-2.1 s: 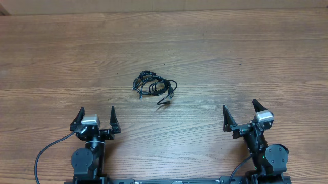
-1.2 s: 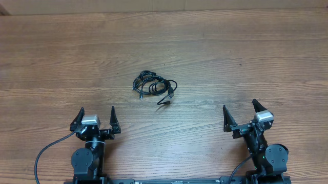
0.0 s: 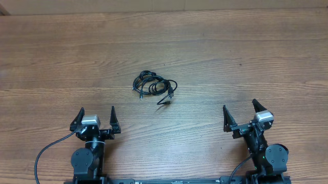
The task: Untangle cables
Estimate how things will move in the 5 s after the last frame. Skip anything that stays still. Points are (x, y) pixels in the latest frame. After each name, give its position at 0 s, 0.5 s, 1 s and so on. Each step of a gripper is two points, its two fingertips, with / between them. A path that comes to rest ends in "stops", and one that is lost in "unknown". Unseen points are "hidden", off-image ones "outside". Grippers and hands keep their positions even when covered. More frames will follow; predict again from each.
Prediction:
robot's left gripper: (84, 108)/(112, 107) (84, 108)/(112, 107) (84, 108)/(113, 107) (89, 109)/(117, 110) (90, 111)/(118, 113) (92, 109)/(119, 111) (94, 109)/(120, 111) (90, 101)/(118, 104) (91, 99)/(118, 101) (92, 98)/(119, 100) (104, 90)/(130, 95)

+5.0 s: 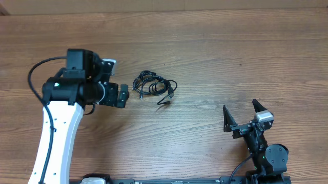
robot's left gripper: (103, 91)/(129, 96) (116, 84)/(140, 90) (117, 80)/(141, 86) (119, 73)/(142, 80) (121, 77)/(143, 82) (124, 77)/(146, 81) (123, 78)/(146, 82) (124, 79)/(145, 83) (121, 75)/(143, 80) (120, 73)/(141, 78) (128, 83)/(137, 84)

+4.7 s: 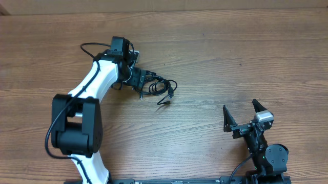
tangled black cables: (155, 86) (153, 85) (154, 87) (157, 90) (161, 93) (164, 96) (165, 100) (170, 102) (173, 103) (173, 104) (174, 102)
robot's left gripper: (123, 79)/(140, 82) (132, 83)/(134, 84) (137, 87)/(137, 87) (133, 64)/(133, 64) (148, 76)/(149, 76) (152, 79)/(152, 79) (153, 85)/(153, 85) (166, 88)/(166, 88) (164, 88)/(164, 88) (163, 90)/(163, 90) (160, 85)/(161, 87)
robot's right gripper: (225, 107)/(252, 100) (225, 107)/(252, 100) (225, 107)/(252, 100) (225, 107)/(252, 100) (221, 111)/(242, 102) (218, 113)/(237, 104) (202, 100)/(209, 90) (178, 114)/(183, 103) (177, 107)/(182, 99) (180, 100)/(180, 100) (181, 98)/(181, 98)

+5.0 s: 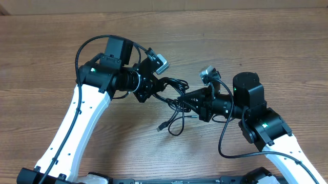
tangled black cables: (174, 102) (174, 100) (174, 100) (174, 100) (173, 98) (171, 91) (171, 85) (150, 84) (148, 89) (167, 96) (173, 99)
robot's left gripper: (160, 85)/(161, 87) (156, 85)/(156, 85) (156, 81)/(160, 84) (159, 81)/(159, 81) (154, 78)/(154, 78) (150, 77)/(150, 77) (142, 78)/(142, 78) (138, 77)/(139, 77) (139, 77)/(139, 77) (162, 83)/(162, 83) (171, 84)/(171, 84)
robot's right gripper: (181, 98)/(181, 98) (180, 100)/(180, 100) (179, 102)/(179, 102) (178, 103)/(178, 103) (178, 100)/(178, 100) (179, 92)/(179, 92) (187, 82)/(187, 82) (194, 83)/(197, 84) (184, 87)/(197, 85) (183, 93)/(196, 83) (179, 92)/(189, 84)

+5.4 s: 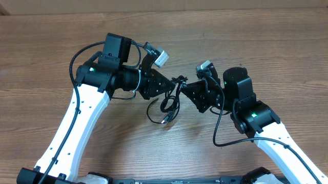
tangled black cables: (170, 101) (172, 101) (178, 99) (180, 100) (179, 100) (174, 101) (177, 104) (176, 105) (172, 108) (170, 112) (170, 117)
robot's left gripper: (174, 86)/(174, 86) (181, 90)/(181, 90) (182, 91)/(182, 91) (182, 91)/(182, 91) (177, 89)/(177, 89) (174, 89)/(174, 89) (177, 92)/(177, 92) (179, 93)/(179, 93) (178, 93)/(181, 96) (141, 93)/(148, 97) (155, 95)/(157, 97)
robot's right gripper: (182, 90)/(185, 87) (181, 87)/(185, 84) (191, 82)/(192, 81) (200, 80)/(201, 80) (192, 85)/(197, 83) (182, 91)/(196, 83) (187, 85)/(190, 82) (184, 88)/(192, 78) (183, 92)/(183, 91) (188, 95)/(188, 95) (189, 106)/(190, 106)

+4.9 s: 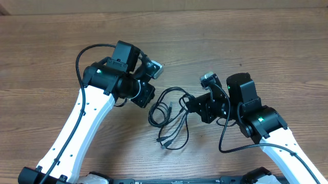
tangled black cables: (170, 116) (169, 123) (163, 127) (162, 122) (164, 116) (166, 116) (168, 114) (171, 111) (177, 109) stops
robot's left gripper: (150, 95)/(153, 96) (166, 90)/(168, 95) (172, 93)/(174, 104) (175, 103)/(175, 103) (175, 103)/(175, 103) (177, 103)/(177, 103) (180, 99)/(180, 100) (159, 80)/(167, 105) (156, 76)/(165, 102) (156, 86)/(160, 113) (163, 88)/(163, 117)
robot's right gripper: (189, 103)/(189, 103) (187, 112)/(187, 112) (180, 113)/(180, 113) (179, 114)/(180, 111) (181, 115)/(192, 103) (184, 111)/(192, 102) (187, 107)/(189, 105) (188, 107)/(188, 107) (191, 103)/(191, 103) (181, 108)/(181, 108) (188, 104)/(188, 104)

